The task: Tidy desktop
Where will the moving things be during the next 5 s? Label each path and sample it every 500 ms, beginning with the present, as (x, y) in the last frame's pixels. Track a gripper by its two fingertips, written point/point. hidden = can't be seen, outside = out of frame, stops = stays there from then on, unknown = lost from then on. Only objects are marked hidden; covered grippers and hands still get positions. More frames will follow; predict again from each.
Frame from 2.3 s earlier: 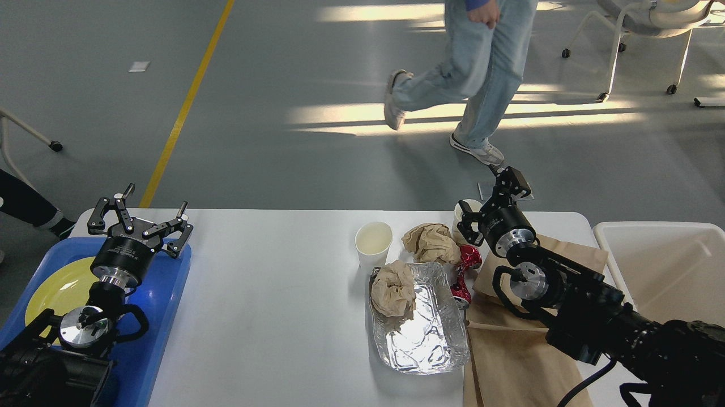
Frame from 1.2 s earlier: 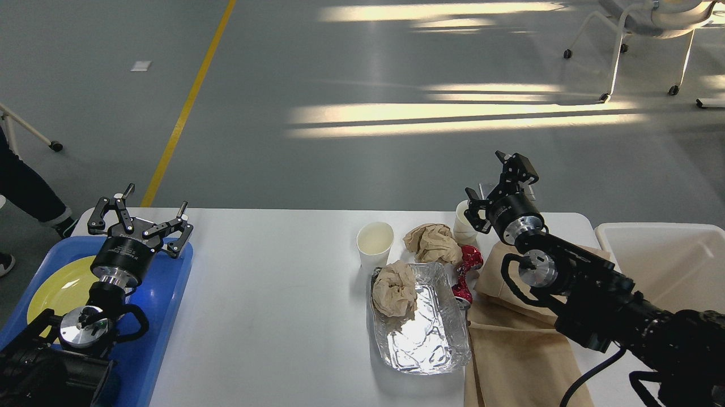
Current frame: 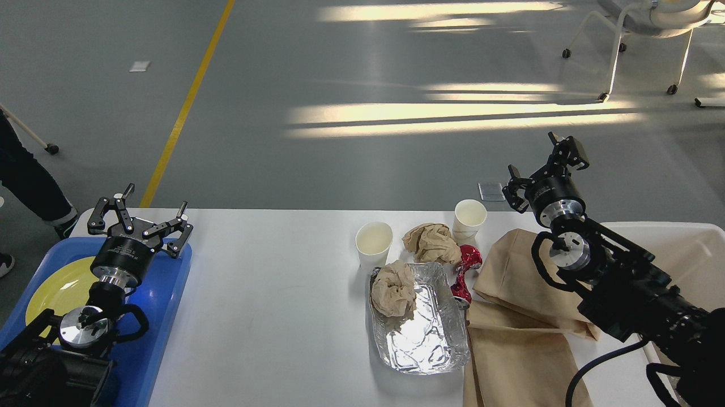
robot's right gripper: (548, 133)/(512, 164) (552, 117)/(517, 149) (524, 122)/(513, 163) (503, 161)/(524, 196) (489, 170)/(527, 193) (474, 154)/(509, 182) (448, 204)/(492, 219) (432, 214)/(481, 217) (416, 267)/(463, 266) (438, 309)/(476, 306) (447, 313)/(465, 312)

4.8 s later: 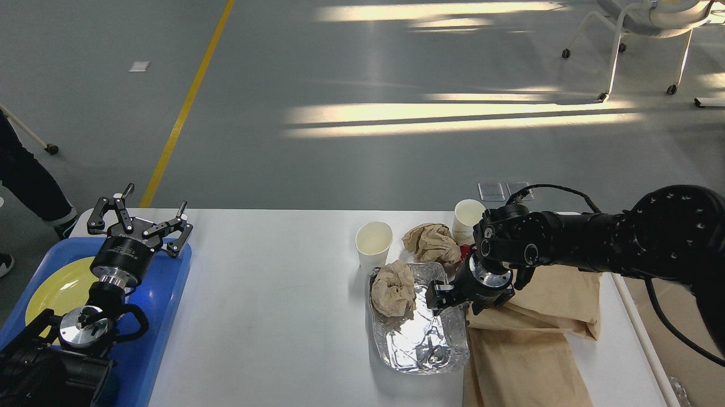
aluminium foil tray: (418, 318) (413, 321) (416, 323) (420, 312) (442, 288) (452, 214) (515, 152) (636, 201) (715, 274) (688, 354) (682, 370)
crumpled brown paper: (393, 289) (391, 291) (396, 292) (398, 293) (420, 275) (426, 205) (484, 168) (597, 204) (701, 268) hidden hidden
robot's right gripper: (440, 314)/(472, 313) (450, 318)/(450, 318) (449, 328)/(449, 328) (459, 313)/(459, 313) (487, 294)/(487, 294) (493, 205)/(493, 205) (568, 160)/(568, 160) (675, 229)/(675, 229) outside (720, 267)/outside (586, 162)/(625, 190)

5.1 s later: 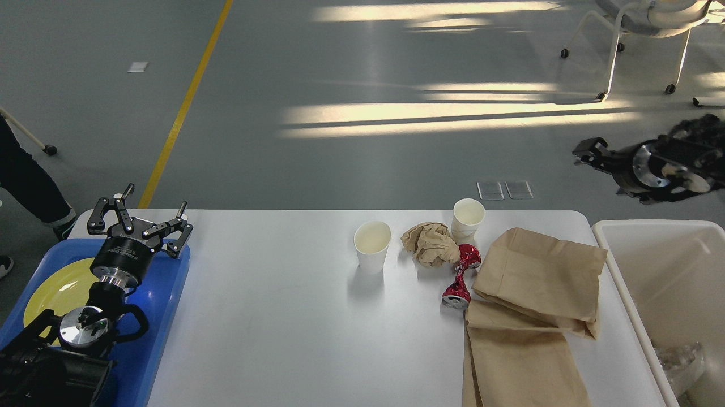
white paper cup: (373, 246) (373, 246) (373, 246) (373, 246) (373, 247) (374, 248) (371, 238) (440, 136) (563, 162) (663, 274) (655, 345)
robot's right gripper: (566, 161)/(607, 187) (454, 194)/(507, 202) (414, 230)/(462, 241) (373, 229)/(414, 243) (374, 242)/(412, 257) (390, 257)/(390, 257) (385, 247)/(385, 247) (450, 142)/(450, 142) (614, 167)/(614, 167) (698, 279)/outside (716, 277)/outside

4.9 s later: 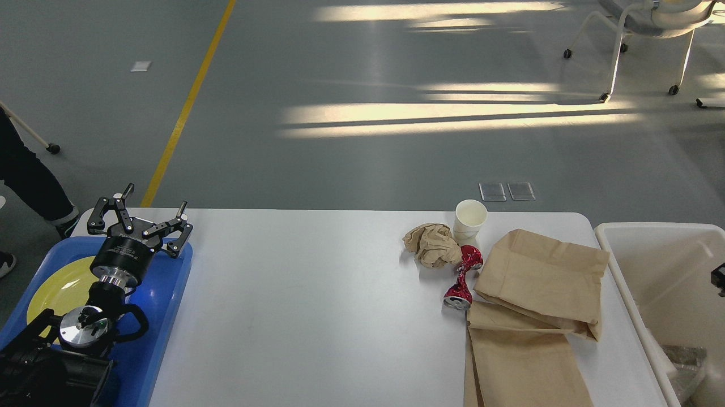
white paper cup: (656, 350) (653, 330) stops
brown paper bag: (542, 283) (542, 283) (542, 283) (542, 283) (542, 283) (544, 281) (559, 275) (574, 267) (596, 194) (656, 171) (710, 262)
robot's right gripper: (719, 284)/outside (645, 187)/(690, 216) (540, 163)/(592, 183) (572, 217)/(621, 238) (577, 265)/(623, 287) (578, 272)/(619, 294) (596, 291)/(596, 291) (616, 257)/(616, 257) (642, 191)/(642, 191) (703, 142)/(703, 142) outside

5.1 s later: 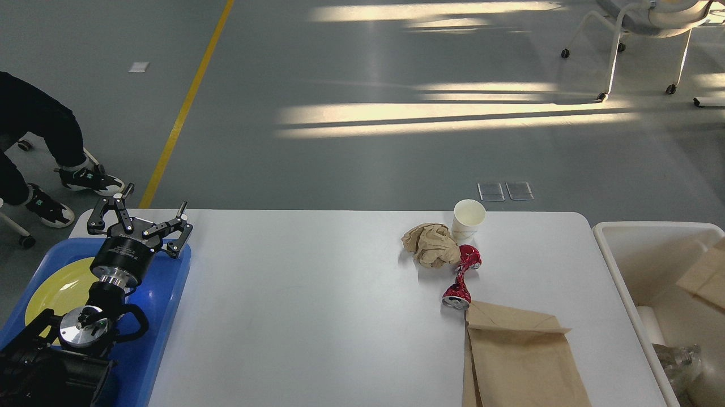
brown paper bag: (718, 283) (657, 315) (634, 297) (634, 297) (634, 297) (634, 297) hidden hidden hidden (634, 297) (634, 297)
crushed red can: (462, 277) (462, 277) (462, 277) (462, 277) (462, 277) (462, 277) (462, 277) (462, 277) (476, 280) (503, 248) (525, 173)
robot's right gripper: outside (723, 225)/outside (534, 171)/(580, 189) (474, 192)/(529, 204) (447, 258)/(492, 268) (444, 261)/(486, 271) (449, 264)/(487, 270) (455, 278)/(481, 281) (471, 282)/(475, 283) (499, 251)/(499, 251) (519, 183)/(519, 183)

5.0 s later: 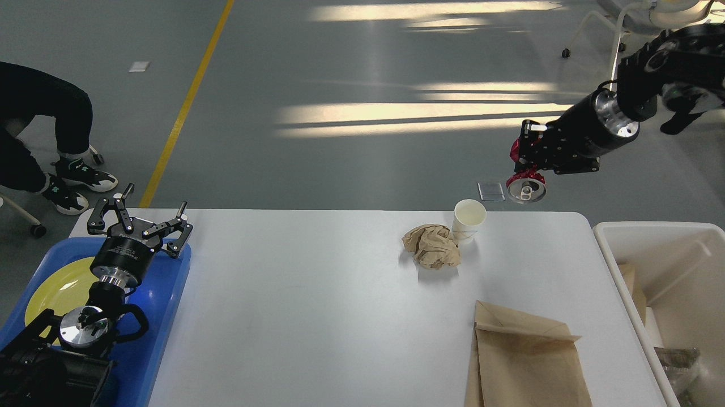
crushed red can: (526, 171) (537, 121) (582, 144) (662, 210) (702, 258) hidden hidden hidden hidden hidden hidden
robot's right gripper: (519, 180)/(519, 180) (521, 119)/(521, 119) (580, 132)/(580, 132) (688, 209)/(688, 209) (685, 253)/(724, 284) (635, 197)/(682, 219) (514, 167)/(565, 174) (495, 142)/(557, 146) (493, 159)/(551, 170) (476, 193)/(525, 203) (436, 218)/(478, 229)

